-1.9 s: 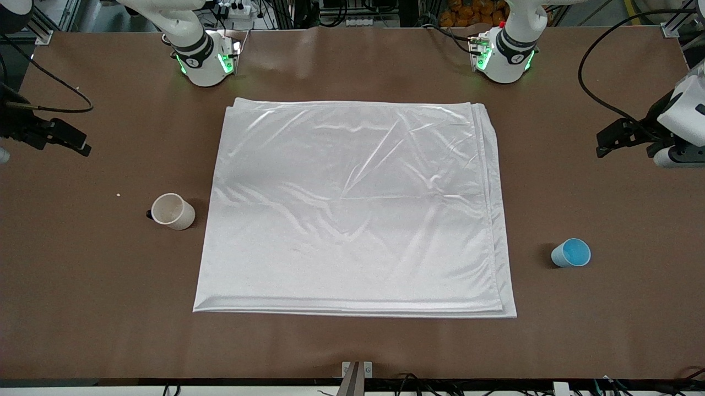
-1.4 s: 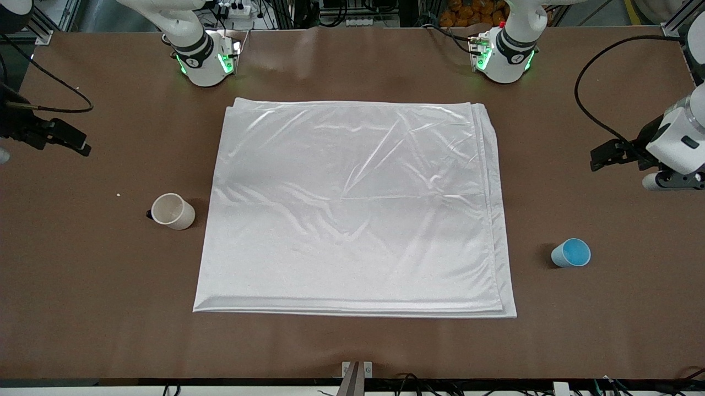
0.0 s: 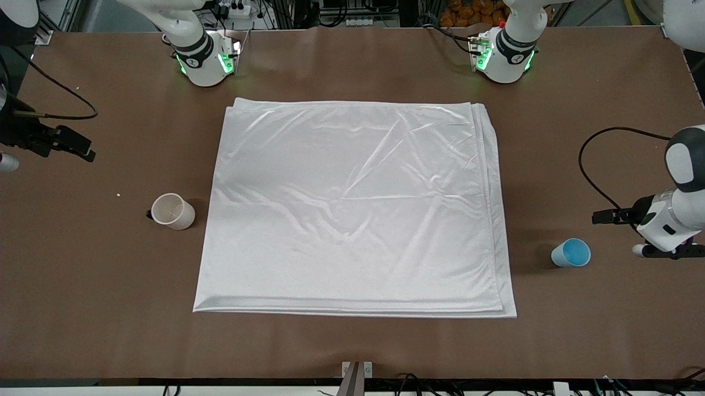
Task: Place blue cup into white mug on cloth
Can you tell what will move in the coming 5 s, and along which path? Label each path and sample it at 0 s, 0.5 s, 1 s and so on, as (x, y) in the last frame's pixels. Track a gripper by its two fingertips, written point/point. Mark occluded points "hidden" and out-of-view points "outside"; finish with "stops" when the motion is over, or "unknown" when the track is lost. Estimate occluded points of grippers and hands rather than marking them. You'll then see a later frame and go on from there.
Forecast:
white mug: (172, 211) (172, 211) (172, 211) (172, 211) (172, 211) (172, 211) (172, 211) (172, 211) (171, 213) (178, 213) (225, 208)
blue cup: (571, 253) (571, 253) (571, 253) (571, 253) (574, 256) (580, 260) (587, 263) (570, 264) (553, 262) (546, 260) (533, 255)
robot's left gripper: (594, 221)/(629, 220) (582, 238)/(614, 238) (580, 251)/(612, 251) (575, 256)/(601, 256) (584, 258)/(587, 258) (590, 261)/(591, 261) (602, 265)/(604, 265) (579, 266)/(581, 265) (564, 263)/(565, 263) (559, 261)/(561, 261) (545, 254)/(547, 254)
robot's right gripper: (50, 153)/(92, 158) (65, 168)/(107, 161) (91, 187)/(124, 165) (111, 211)/(133, 182) (126, 228)/(137, 199) (135, 230)/(141, 201) (149, 230)/(153, 202) (152, 229)/(155, 202) (152, 221)/(153, 215) (146, 224)/(147, 219) (205, 219)/(205, 214)

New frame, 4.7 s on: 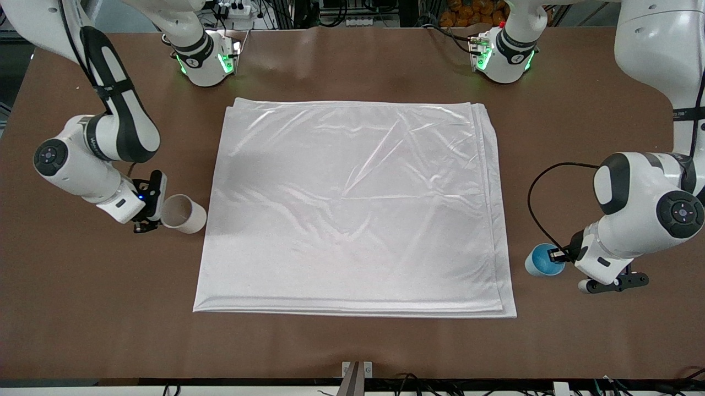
white mug: (182, 213) (252, 203) (313, 194) (344, 199) (349, 201) stops
blue cup: (544, 260) (525, 252) (499, 245) (469, 233) (439, 222) (413, 210) (384, 194) (361, 190) (350, 196) stops
robot's left gripper: (556, 260)/(557, 260) (535, 252)/(537, 251) (507, 245)/(509, 245) (476, 231)/(477, 231) (449, 221)/(451, 221) (424, 209)/(426, 209) (394, 191)/(396, 190) (367, 181)/(369, 181) (361, 191)/(362, 191) (360, 196)/(363, 196) (360, 208)/(386, 202)
robot's right gripper: (163, 223)/(163, 217) (236, 213)/(237, 208) (293, 200)/(294, 195) (324, 202)/(326, 198) (327, 206)/(329, 199) (319, 210)/(327, 186) (267, 189)/(284, 160) (186, 163)/(216, 135) (114, 156)/(155, 133) (86, 150)/(131, 137) (63, 151)/(107, 144)

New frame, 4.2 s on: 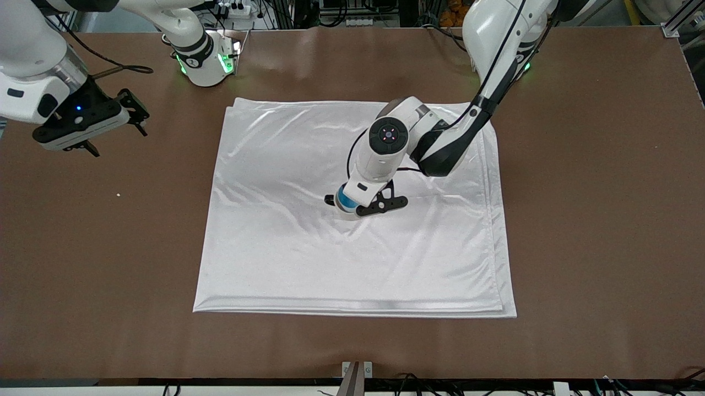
robot's left gripper: (361, 195)/(363, 194) (356, 198)/(369, 196) (394, 232)/(425, 223) (505, 265)/(539, 258) (552, 235)/(587, 232) (528, 196)/(564, 194) (543, 187)/(582, 186) (576, 190)/(618, 186) stops
robot's right gripper: (99, 152)/(143, 134) (73, 151)/(119, 139) (57, 150)/(102, 146) (47, 157)/(92, 157) (47, 157)/(92, 158) (47, 158)/(92, 159) (48, 159)/(93, 160) (46, 161)/(91, 162) (47, 164)/(92, 165) stops

